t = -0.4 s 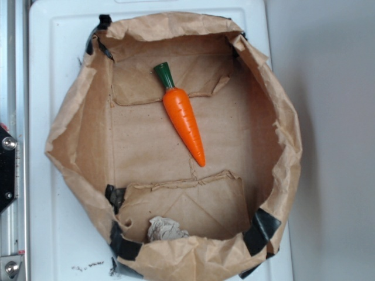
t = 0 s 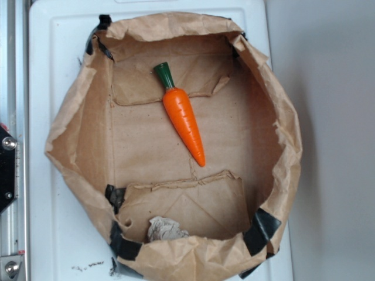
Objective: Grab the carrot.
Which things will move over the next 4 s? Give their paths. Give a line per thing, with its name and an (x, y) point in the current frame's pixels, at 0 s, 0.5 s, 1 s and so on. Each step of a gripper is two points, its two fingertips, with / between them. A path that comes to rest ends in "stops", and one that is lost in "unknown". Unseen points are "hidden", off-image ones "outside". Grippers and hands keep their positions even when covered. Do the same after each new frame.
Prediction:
orange toy carrot: (181, 115) (181, 115) (181, 115) (181, 115) (181, 115) (181, 115) (185, 114) (191, 111) (195, 108)
black robot gripper: outside outside outside (144, 100)/(235, 123) (148, 100)/(237, 121) (152, 104)/(234, 121) (160, 107)/(230, 119) (170, 107)/(221, 113) (181, 108)/(209, 110)

